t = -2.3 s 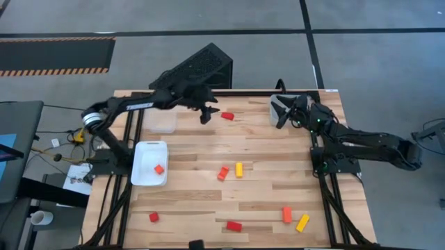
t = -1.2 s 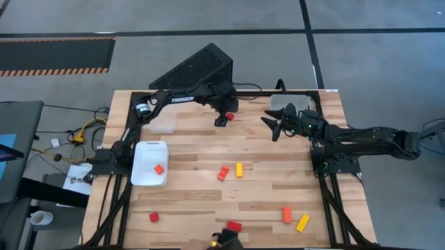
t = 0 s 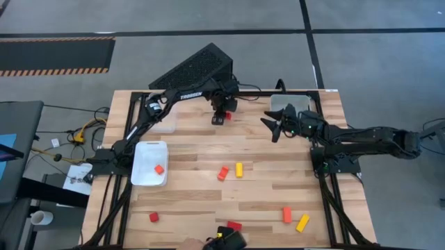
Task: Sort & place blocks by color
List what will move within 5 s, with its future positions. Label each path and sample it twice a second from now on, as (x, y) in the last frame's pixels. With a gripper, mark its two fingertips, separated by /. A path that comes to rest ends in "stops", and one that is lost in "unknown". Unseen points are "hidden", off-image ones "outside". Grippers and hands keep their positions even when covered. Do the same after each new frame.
red rectangular block: (225, 115) (225, 107) (195, 92) hidden hidden (167, 111) (168, 110) hidden hidden (168, 110) (168, 110)
robot's left gripper: (224, 114)/(223, 117) (223, 106)/(223, 109) (192, 92)/(194, 95) (169, 96)/(171, 98) (163, 106)/(168, 109) (162, 103)/(170, 109) (178, 88)/(184, 94) (204, 93)/(208, 100) (212, 106)/(214, 114) (202, 133)/(205, 141) (187, 136)/(190, 143)

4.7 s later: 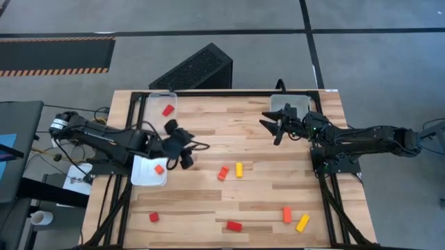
robot's left gripper: (194, 136)/(198, 143) (189, 141)/(191, 148) (180, 148)/(181, 155) (176, 187)/(176, 192) (163, 196)/(164, 200) (181, 200)/(181, 205) (186, 183)/(186, 189) (178, 158)/(178, 164) (186, 155)/(186, 161) (189, 155)/(189, 161) (188, 150)/(189, 156)
robot's right gripper: (259, 120)/(262, 113) (260, 118)/(263, 111) (260, 118)/(263, 111) (260, 119)/(262, 112) (258, 128)/(260, 120) (257, 144)/(257, 135) (248, 162)/(248, 154) (236, 170)/(237, 160) (240, 181)/(240, 166) (240, 178)/(240, 163) (237, 178)/(237, 166)

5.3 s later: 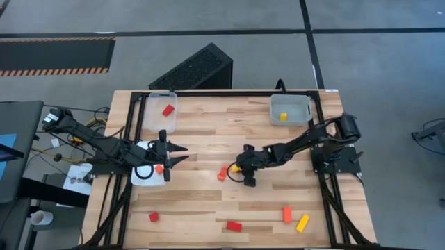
yellow cylinder block: (238, 167) (249, 151) (273, 119) (284, 108) hidden hidden (290, 117) (288, 117) (286, 117) stops
orange arch block: (223, 174) (223, 174) (223, 174) (223, 174) (223, 174) (223, 174) (223, 174) (223, 174) (222, 172) (213, 166) (205, 161)
yellow cube: (283, 117) (283, 117) hidden hidden hidden hidden (285, 107) stops
robot's left gripper: (188, 150)/(189, 155) (188, 150)/(189, 155) (188, 150)/(189, 155) (188, 150)/(189, 155) (188, 150)/(189, 155) (189, 150)/(189, 156) (200, 159)/(201, 165) (219, 160)/(223, 172) (220, 168)/(228, 177) (218, 168)/(226, 177) (213, 167)/(215, 170)
robot's right gripper: (241, 173)/(241, 168) (245, 156)/(246, 149) (267, 117)/(272, 113) (278, 113)/(284, 110) (278, 115)/(287, 111) (265, 129)/(271, 121) (257, 148)/(259, 137) stops

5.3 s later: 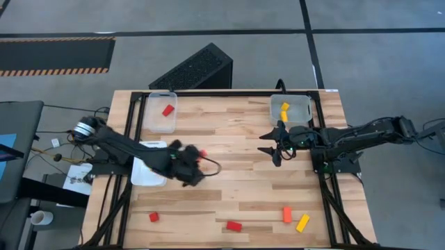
orange arch block: (200, 157) (185, 156) (170, 155) (160, 154) stops
robot's left gripper: (195, 155)/(198, 159) (154, 158)/(158, 160) (151, 161)/(158, 164) (170, 146)/(177, 153) (209, 183)/(209, 195) (230, 183)/(229, 193) (212, 157)/(212, 166) (206, 146)/(207, 155) (212, 152)/(211, 160) (210, 162)/(209, 171) (210, 162)/(209, 171)
robot's right gripper: (257, 149)/(259, 138) (257, 149)/(259, 138) (257, 148)/(258, 138) (257, 153)/(258, 143) (264, 169)/(261, 155) (271, 177)/(269, 165) (280, 181)/(283, 172) (276, 198)/(282, 191) (280, 214)/(290, 210) (287, 218)/(298, 215) (281, 213)/(291, 210)

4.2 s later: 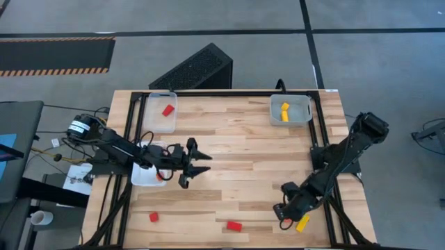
robot's left gripper: (212, 159)/(211, 168) (210, 163)/(209, 171) (210, 162)/(209, 171) (210, 163)/(209, 171) (210, 163)/(209, 171) (210, 162)/(209, 171) (211, 163)/(209, 171) (217, 173)/(215, 182) (215, 168)/(215, 177) (202, 177)/(202, 185) (185, 192)/(186, 200)
robot's right gripper: (284, 218)/(294, 214) (287, 216)/(299, 214) (269, 213)/(278, 207) (254, 224)/(257, 214) (283, 208)/(291, 201) (302, 216)/(311, 212) (280, 206)/(285, 199) (268, 217)/(269, 206) (258, 209)/(257, 199) (249, 197)/(248, 186) (249, 197)/(248, 186)

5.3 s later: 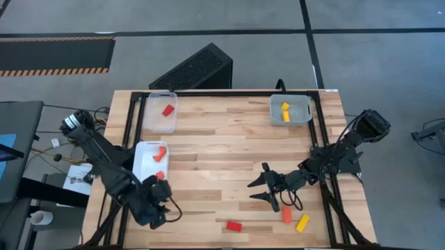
red cube: hidden hidden hidden (154, 209) (157, 174) (160, 140) (165, 111) hidden hidden hidden hidden
robot's left gripper: (168, 201)/(170, 210) (155, 205)/(158, 217) (151, 207)/(154, 222) (154, 208)/(156, 219) (169, 206)/(169, 211) (160, 128)/(164, 131) (166, 111)/(169, 114) (163, 114)/(167, 115) (161, 114)/(170, 119) (177, 103)/(185, 109) (187, 114)/(194, 122)

